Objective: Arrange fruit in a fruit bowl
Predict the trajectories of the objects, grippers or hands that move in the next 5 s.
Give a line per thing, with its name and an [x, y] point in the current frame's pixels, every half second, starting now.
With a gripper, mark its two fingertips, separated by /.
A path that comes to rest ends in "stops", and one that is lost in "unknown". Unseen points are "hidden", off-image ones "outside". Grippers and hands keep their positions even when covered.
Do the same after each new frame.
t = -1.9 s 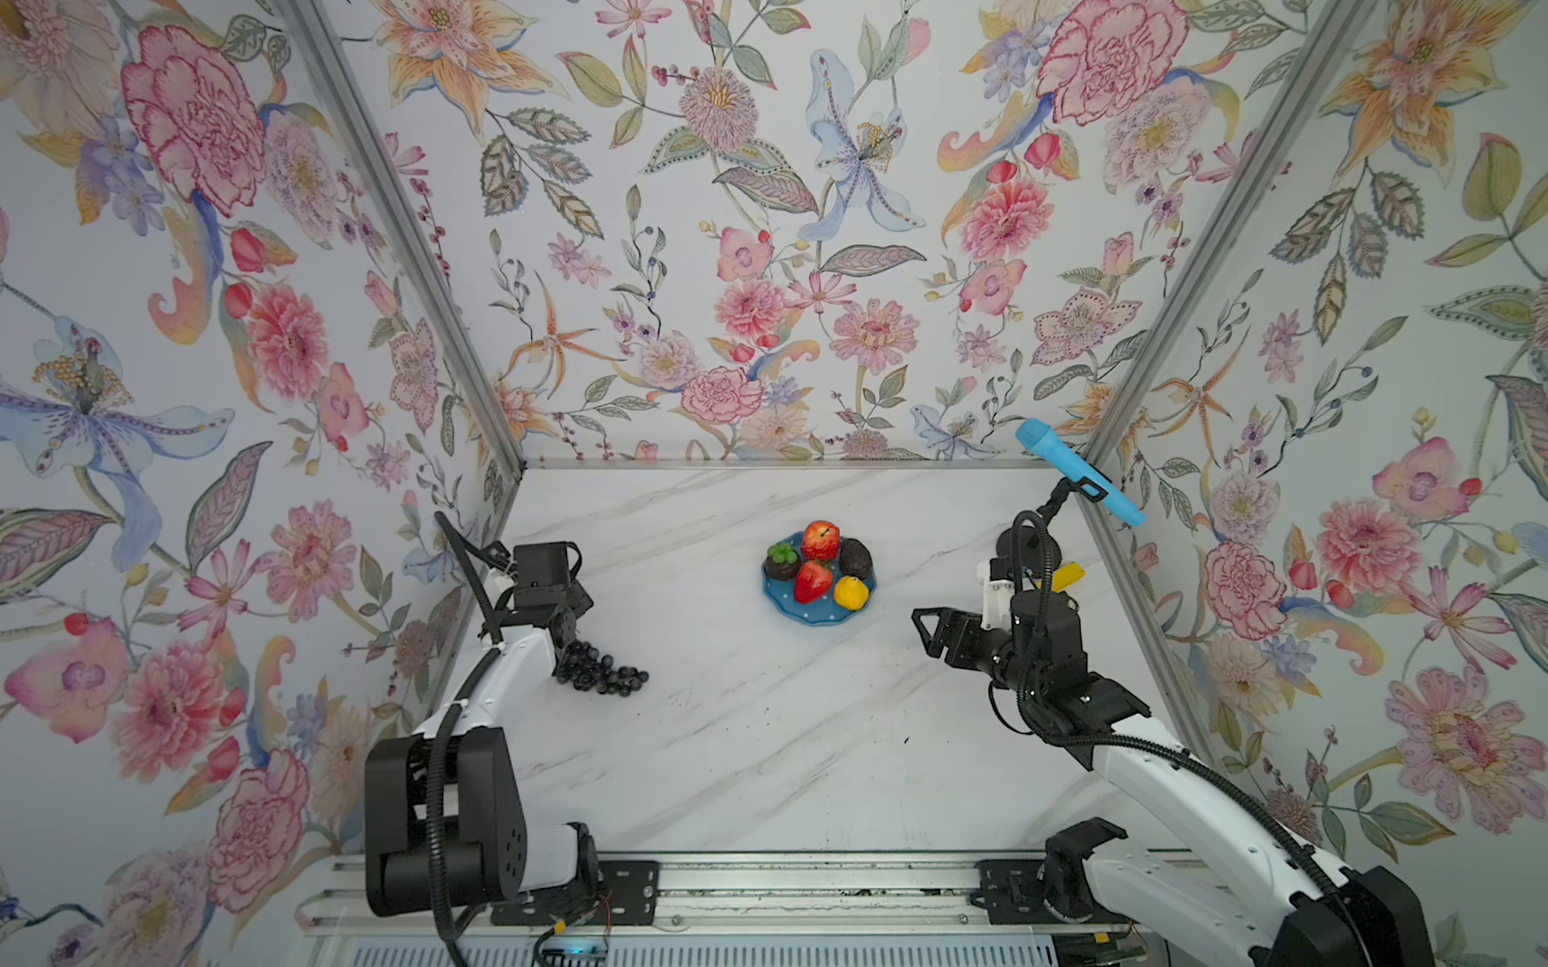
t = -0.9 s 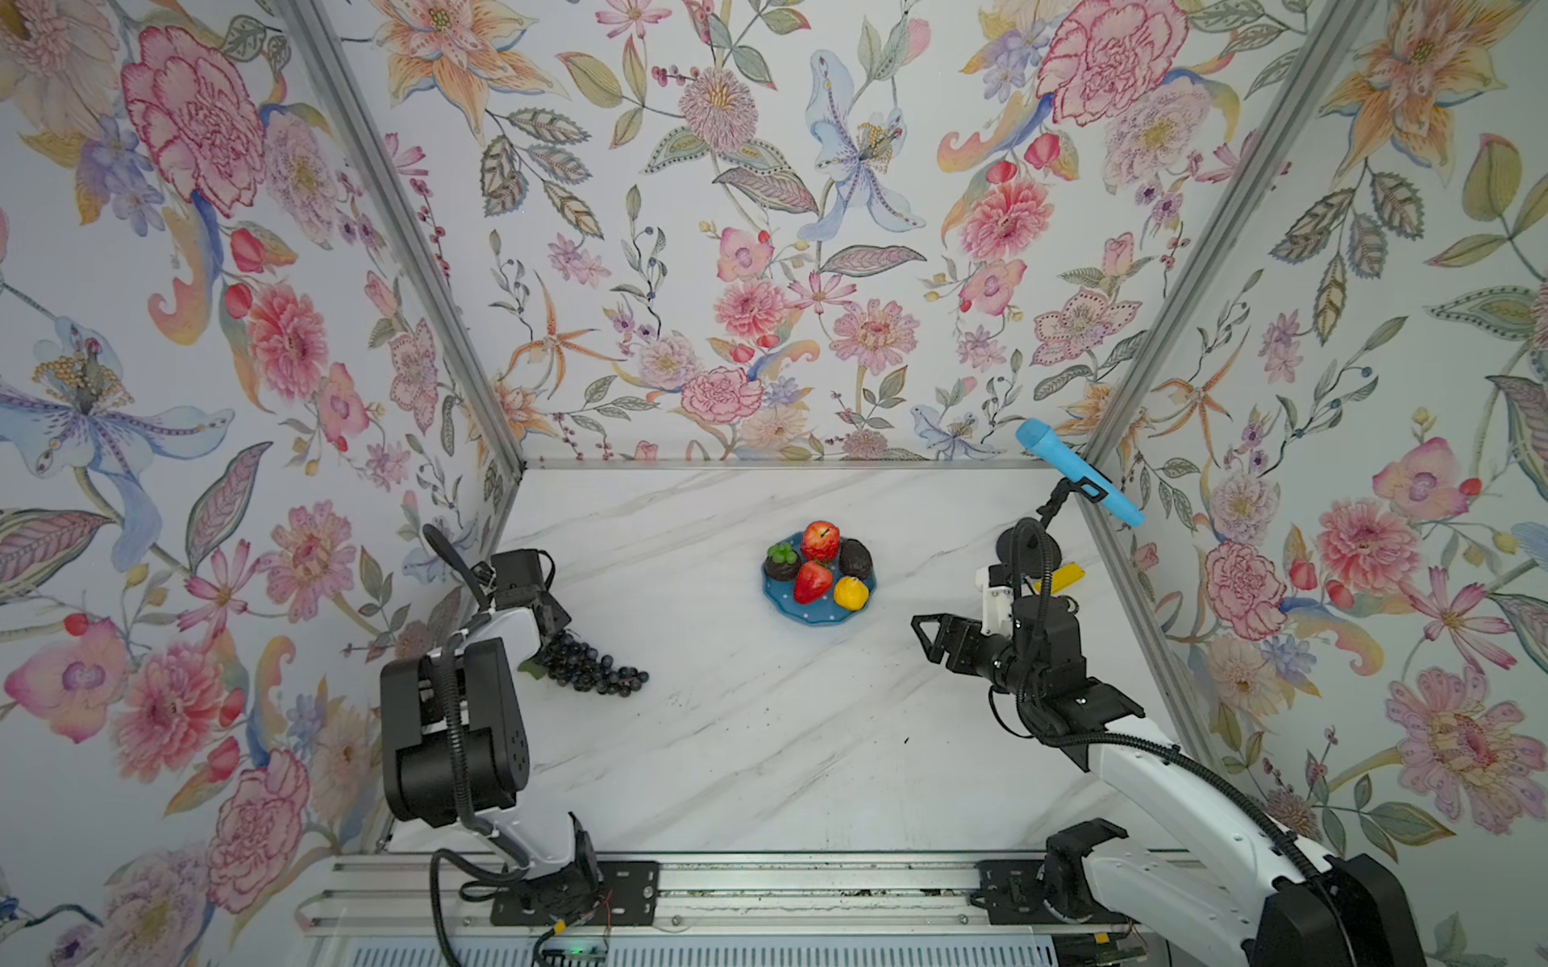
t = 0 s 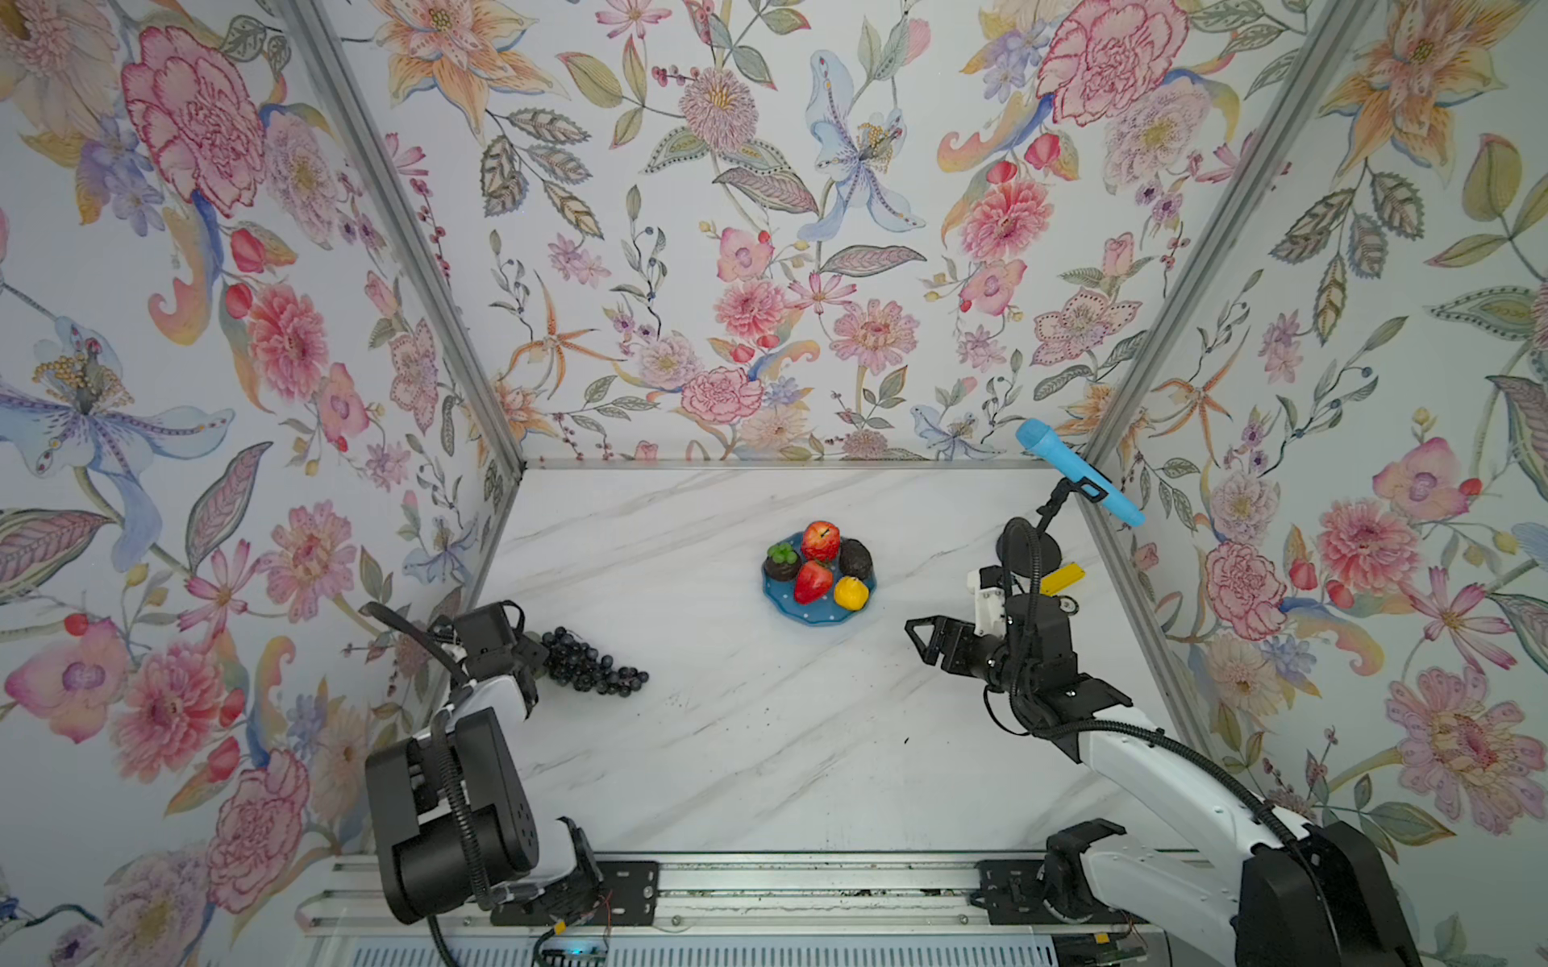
bunch of dark grapes: [585, 665] [585, 665] [585, 665] [589, 663] [612, 634] [677, 605] [708, 617] [721, 621] stops
robot's left gripper: [501, 672]/[522, 645] [511, 655]/[522, 642] [528, 635]/[532, 630] [549, 607]/[549, 606] [605, 566]/[605, 565] [677, 569]/[677, 569] [733, 600]/[733, 601] [730, 601]/[743, 603] [723, 605]/[736, 607] [702, 607]/[719, 608] [695, 614]/[713, 614]
robot's right gripper: [907, 625]/[943, 633] [907, 625]/[943, 633] [909, 624]/[945, 632] [910, 625]/[945, 633] [885, 629]/[920, 632] [840, 633]/[875, 629] [842, 630]/[879, 627] [841, 628]/[879, 625] [792, 641]/[815, 636] [765, 654]/[776, 653] [757, 630]/[763, 630]

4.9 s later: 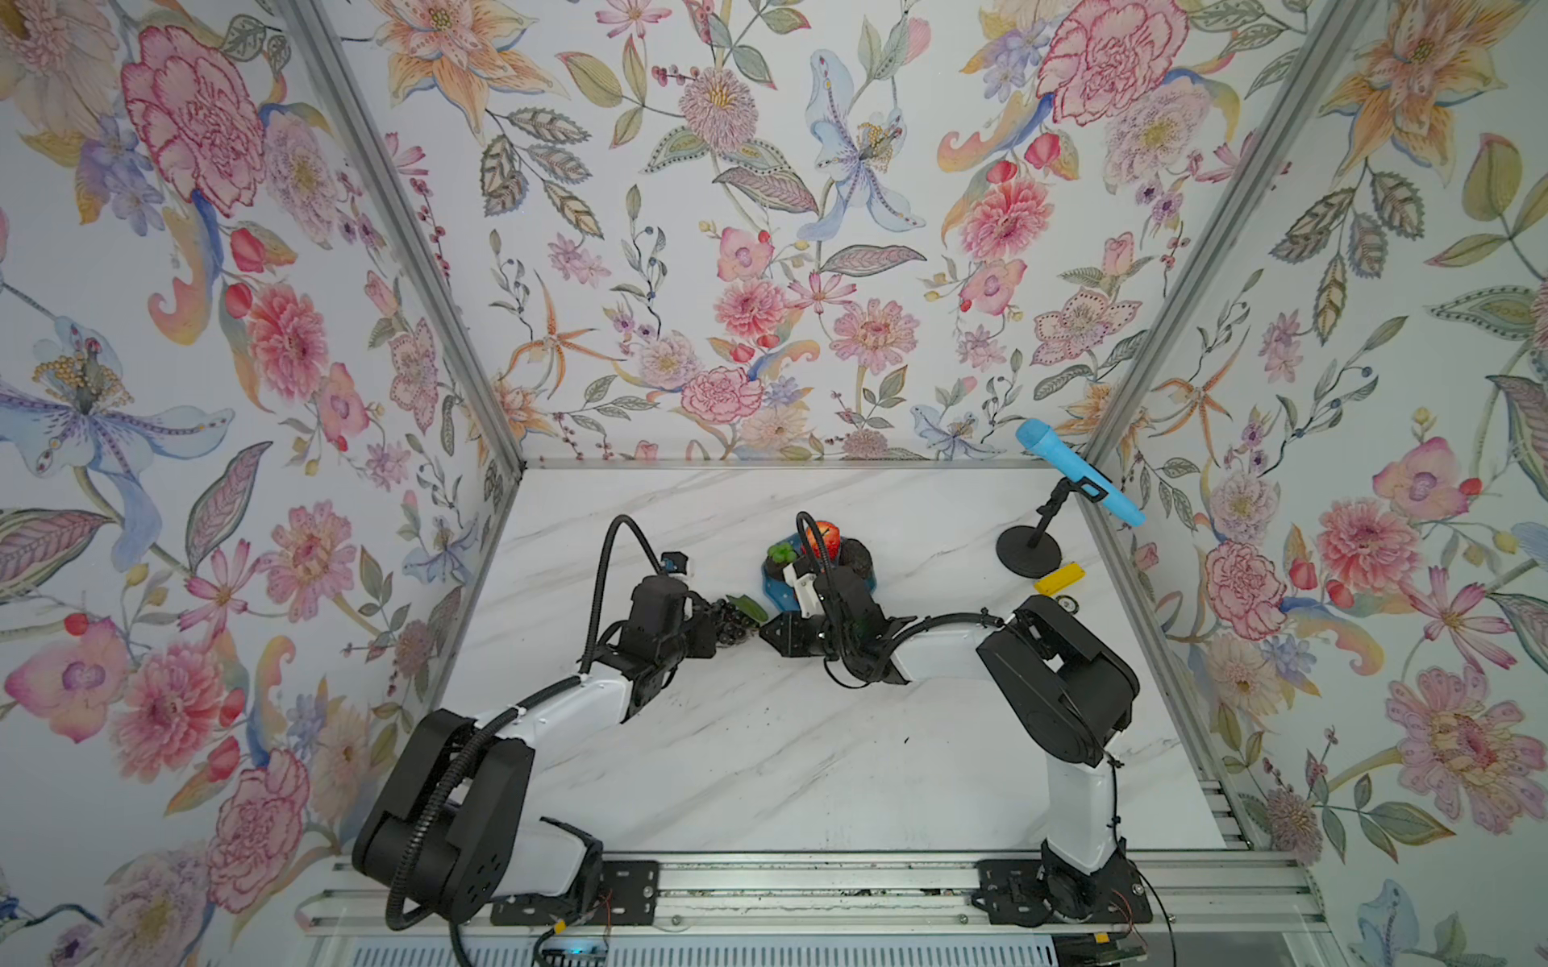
bunch of dark grapes: [723, 621] [723, 621] [723, 621] [725, 620] [726, 619] [726, 619] [725, 617] [724, 615] [730, 609] [746, 597] [764, 574]
robot's left gripper: [695, 615]/[713, 615] [695, 617]/[714, 617] [697, 621]/[716, 621] [698, 623]/[717, 622] [699, 625]/[719, 625] [700, 631]/[719, 631] [700, 632]/[719, 631] [700, 634]/[719, 634] [678, 630]/[709, 628] [625, 621]/[666, 612] [637, 637]/[678, 630]
robot's right gripper: [759, 632]/[766, 632] [753, 623]/[759, 623] [755, 620]/[760, 620] [754, 610]/[760, 610] [755, 611]/[759, 611] [753, 598]/[758, 599] [751, 599]/[757, 601] [748, 594]/[749, 595] [746, 587]/[747, 587] [742, 571]/[743, 571] [758, 532]/[759, 532]

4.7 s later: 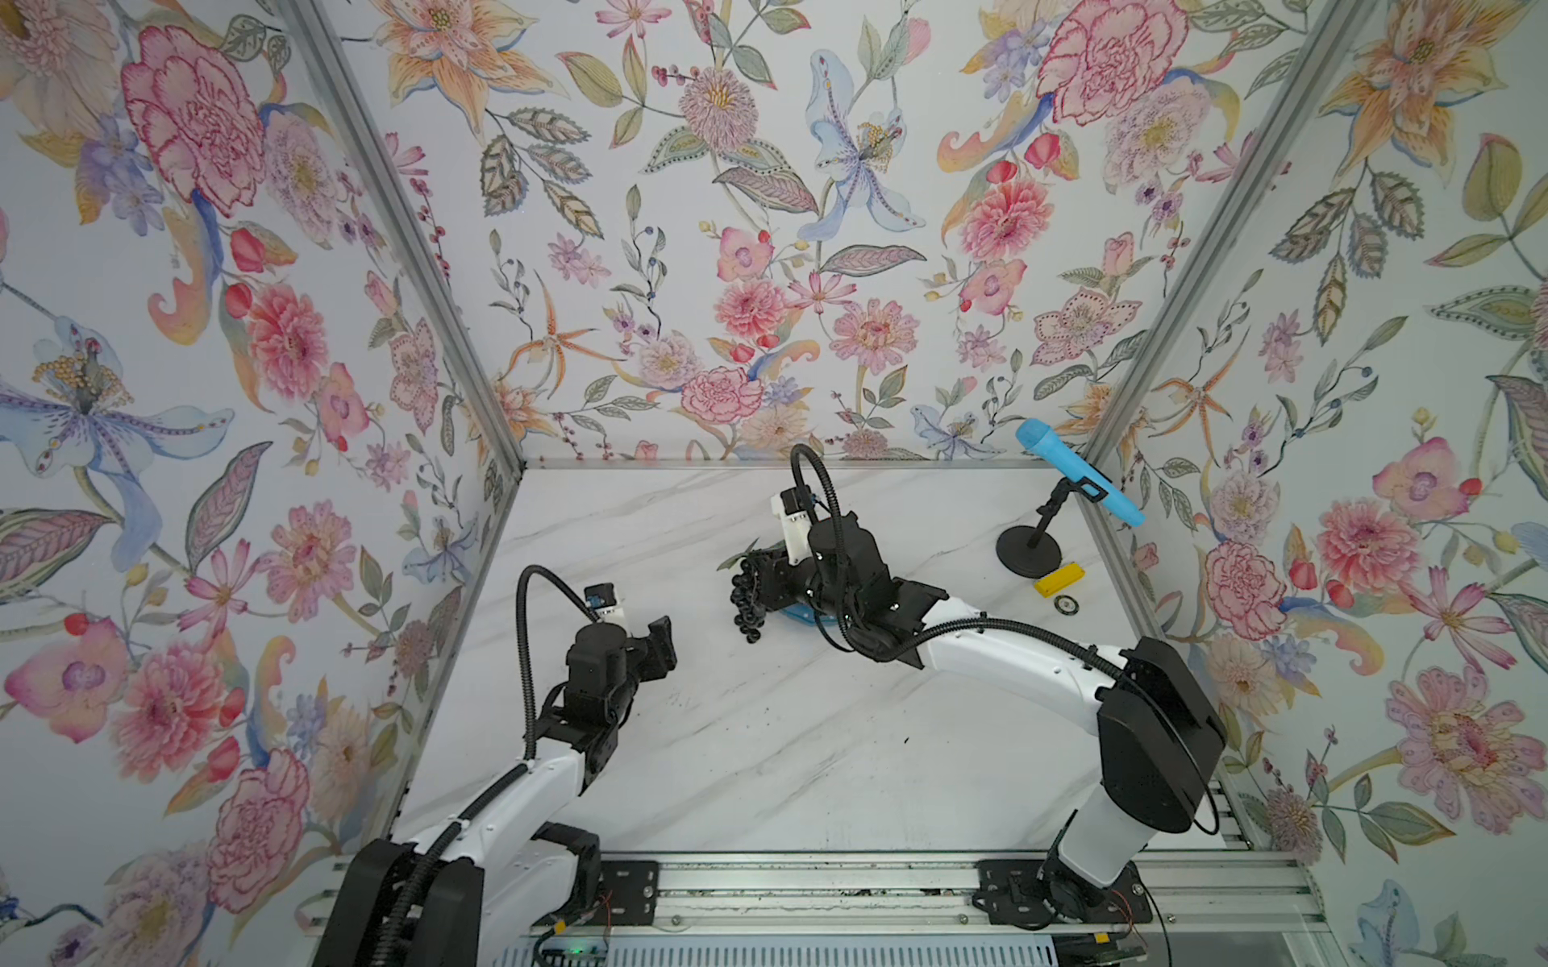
bunch of dark grapes: [752, 592] [771, 561] [772, 552] [772, 558] [776, 556] [784, 549] [781, 551] [786, 568] [803, 578] [813, 585] [815, 585]
robot's right gripper: [750, 556]/[751, 556] [766, 531]/[768, 530] [774, 513]/[776, 512] [773, 518]/[774, 518] [776, 516]/[777, 516] [782, 507]/[783, 507] [785, 509]/[786, 509] [792, 530]/[794, 530] [813, 540]/[815, 540] [830, 540]/[831, 540] [829, 542]/[830, 542]

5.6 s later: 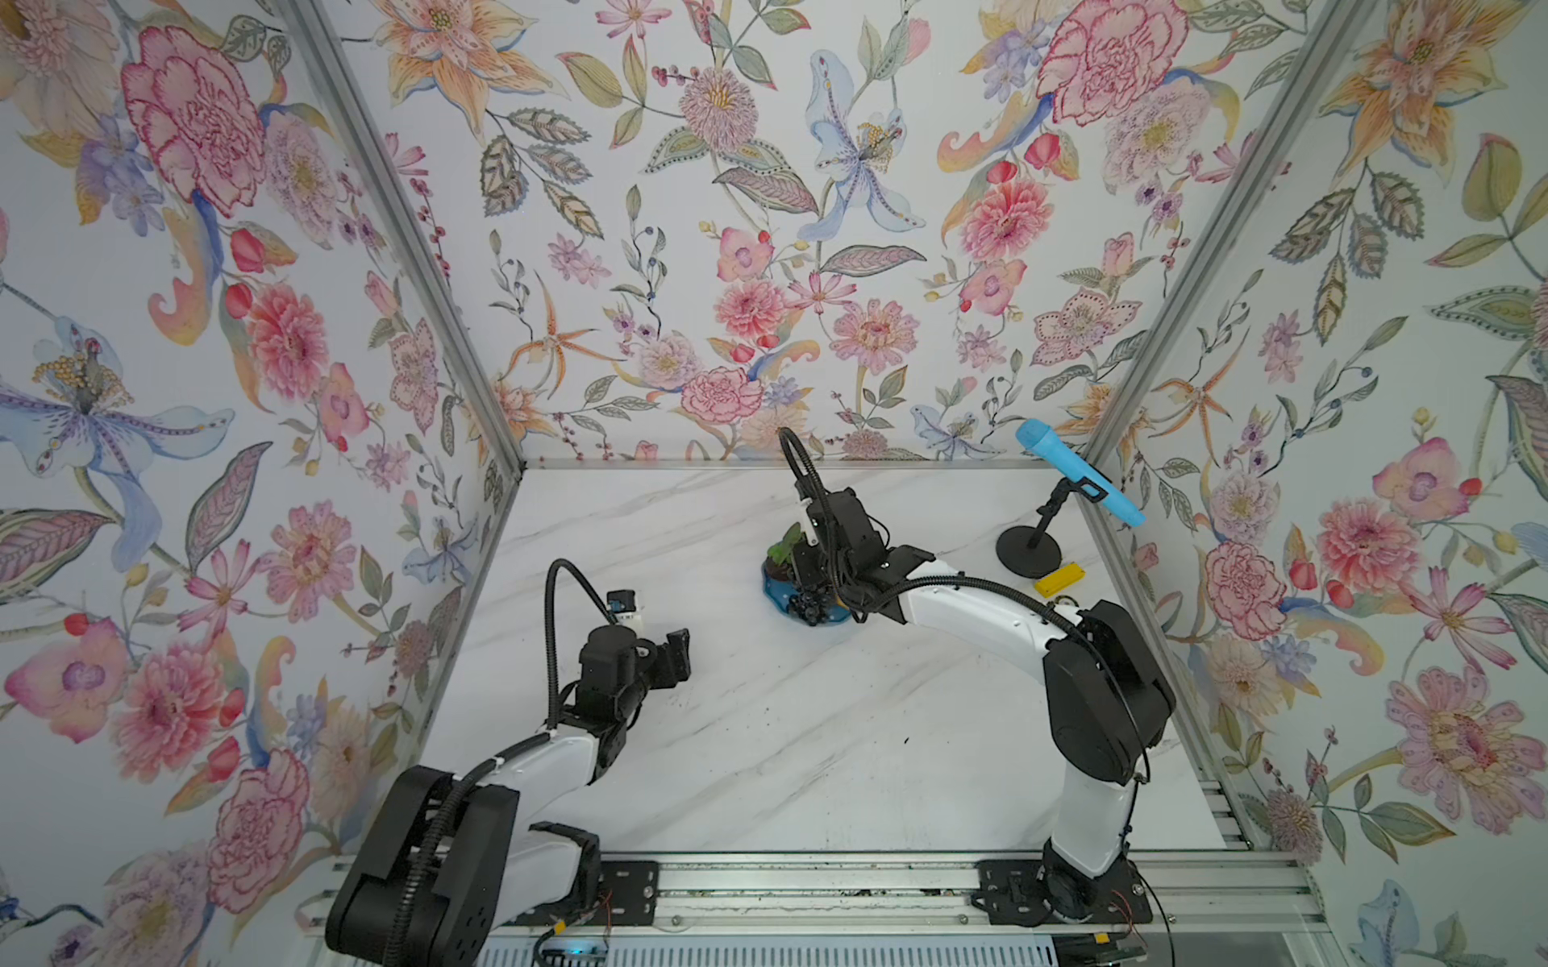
robot's left gripper: [642, 639]/[687, 633] [642, 639]/[687, 633] [642, 639]/[687, 633] [642, 639]/[687, 633] [642, 639]/[687, 634] [642, 639]/[687, 634] [642, 640]/[687, 634] [642, 641]/[687, 635] [645, 628]/[690, 623] [592, 589]/[653, 575] [549, 610]/[616, 592]
robot's right gripper: [803, 538]/[804, 538] [794, 545]/[795, 544] [785, 551]/[786, 550] [780, 555]/[784, 553] [774, 561]/[782, 557] [770, 565]/[782, 558] [766, 568]/[784, 558] [767, 558]/[787, 548] [818, 543]/[845, 534] [956, 554]/[1003, 559] [1003, 574]/[1056, 585]

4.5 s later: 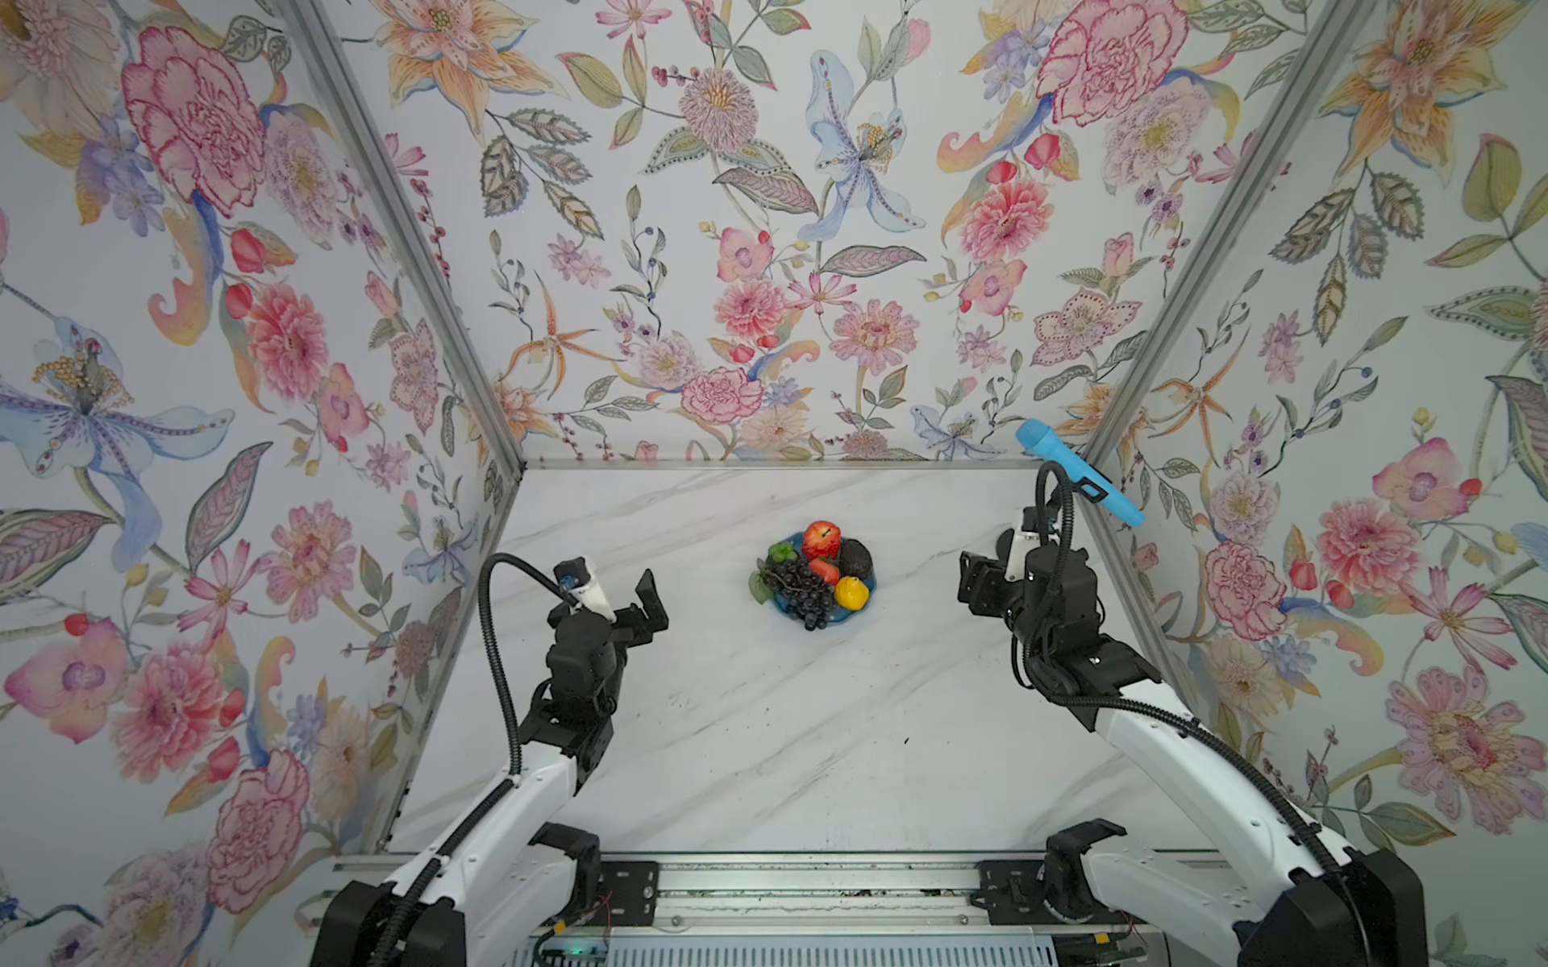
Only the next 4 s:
robot's left gripper: [588, 588]/[649, 573] [546, 609]/[613, 591] [538, 620]/[606, 606] [558, 628]/[621, 625] [541, 599]/[605, 588] stops
robot's right gripper: [962, 555]/[1010, 561] [1004, 575]/[1059, 585] [1014, 590]/[1074, 599] [998, 606]/[1058, 610] [984, 606]/[1045, 605] [998, 595]/[1061, 602] stops

